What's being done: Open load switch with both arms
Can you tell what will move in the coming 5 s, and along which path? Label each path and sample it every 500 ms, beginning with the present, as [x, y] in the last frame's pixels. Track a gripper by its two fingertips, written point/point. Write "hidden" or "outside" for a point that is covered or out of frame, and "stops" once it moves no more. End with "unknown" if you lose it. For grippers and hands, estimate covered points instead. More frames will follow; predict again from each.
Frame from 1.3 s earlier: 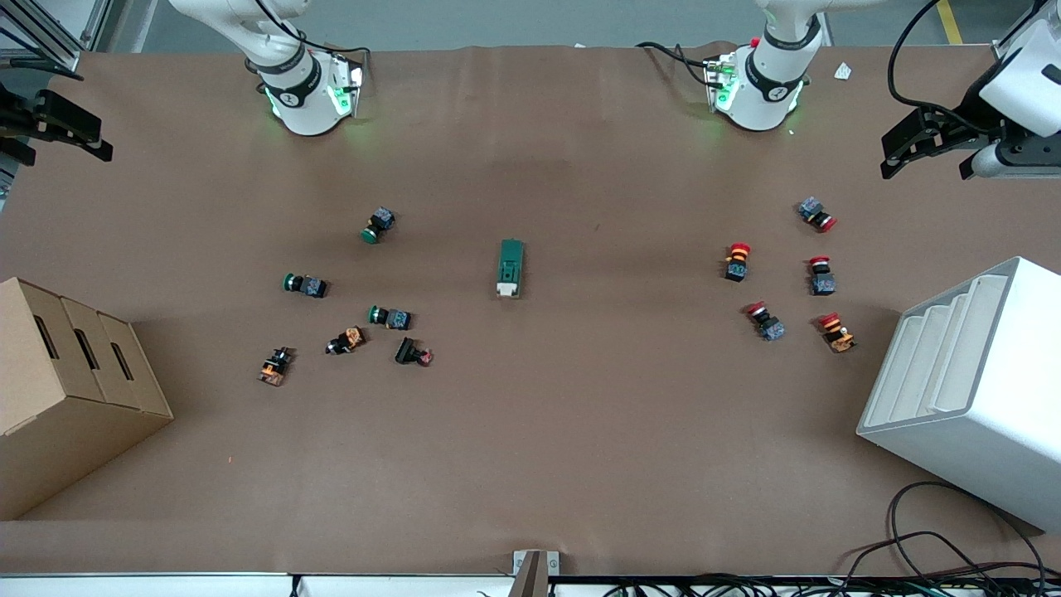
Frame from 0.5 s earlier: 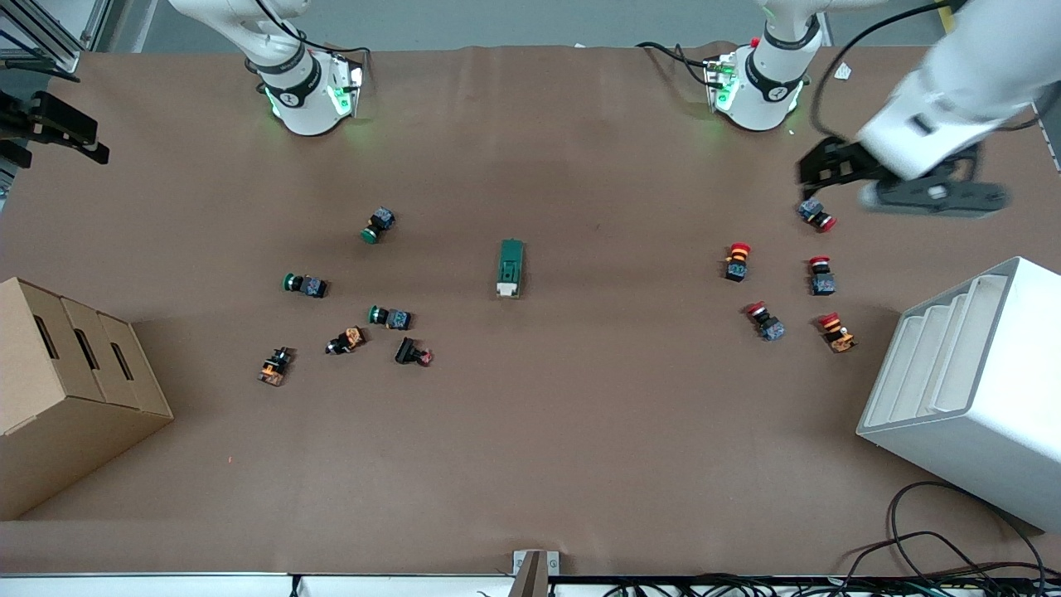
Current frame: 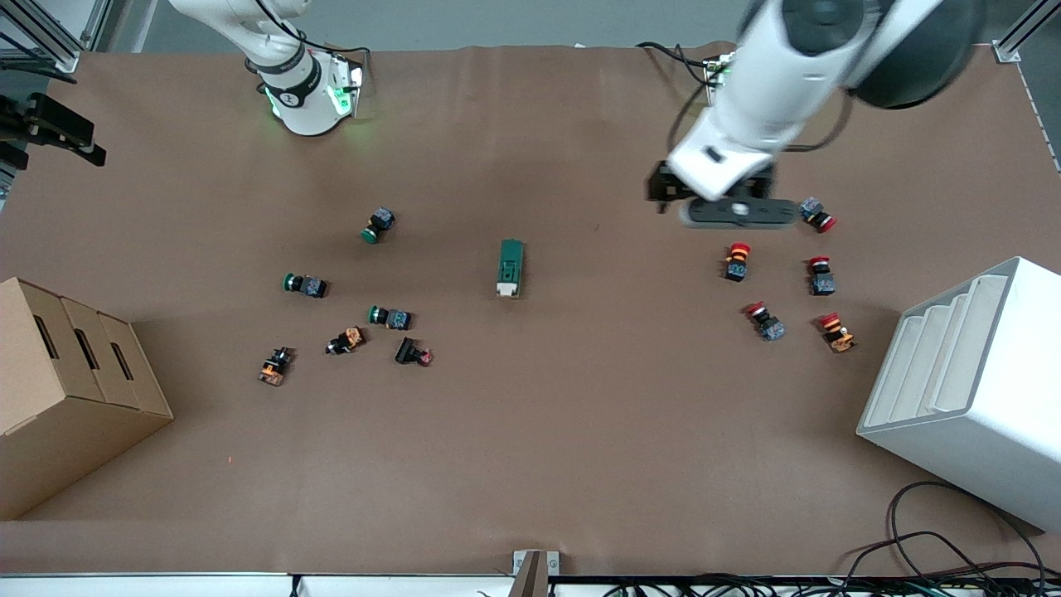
robot's left gripper: [661, 209]/[723, 210] [550, 194]/[601, 190] [510, 190]/[554, 182] [494, 199]/[535, 190] [492, 199]/[532, 195] [502, 219]/[541, 217] [493, 220]/[532, 221] stops
robot's right gripper: [28, 163]/[102, 159] [34, 163]/[107, 159] [38, 172]/[109, 168] [85, 252]/[150, 250] [187, 249]/[243, 271] [306, 259]/[349, 293] [420, 259]/[440, 301] [468, 258]/[475, 301] [494, 263]/[497, 304] [502, 249]/[504, 291] [507, 224]/[511, 267]

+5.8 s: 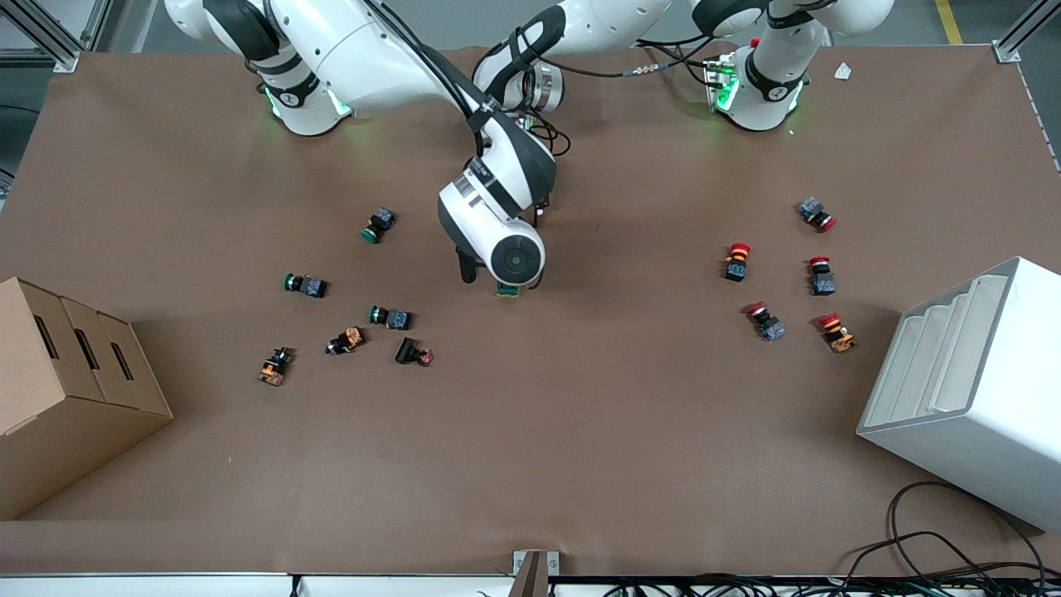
robot's left gripper: [495, 227]/[534, 227] [495, 226]/[534, 227] [495, 226]/[534, 227] [495, 226]/[534, 227] [497, 225]/[537, 222] [495, 219]/[535, 212] [488, 213]/[532, 198] [531, 229]/[582, 204] [628, 257]/[683, 228] [787, 232]/[854, 212] [868, 194]/[939, 184]
robot's right gripper: [505, 208]/[511, 250] [507, 201]/[512, 243] [507, 203]/[513, 244] [488, 213]/[499, 255] [412, 254]/[445, 290] [276, 291]/[328, 311] [134, 303]/[194, 301] [77, 282]/[141, 278] [57, 272]/[125, 268] [55, 260]/[123, 256] [46, 240]/[117, 234]

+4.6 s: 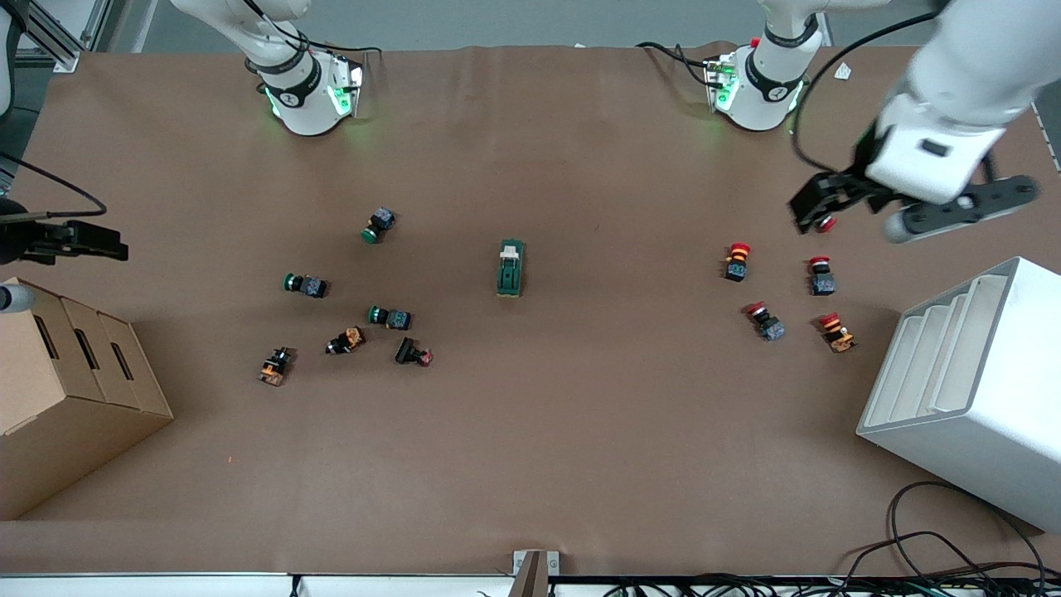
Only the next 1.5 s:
robot's left gripper: [803, 227]/[871, 208] [874, 190]/[944, 181] [878, 176]/[951, 176] [876, 171]/[950, 171]
robot's right gripper: [55, 257]/[123, 252] [46, 236]/[118, 231] [46, 203]/[119, 199] [28, 172]/[105, 169]

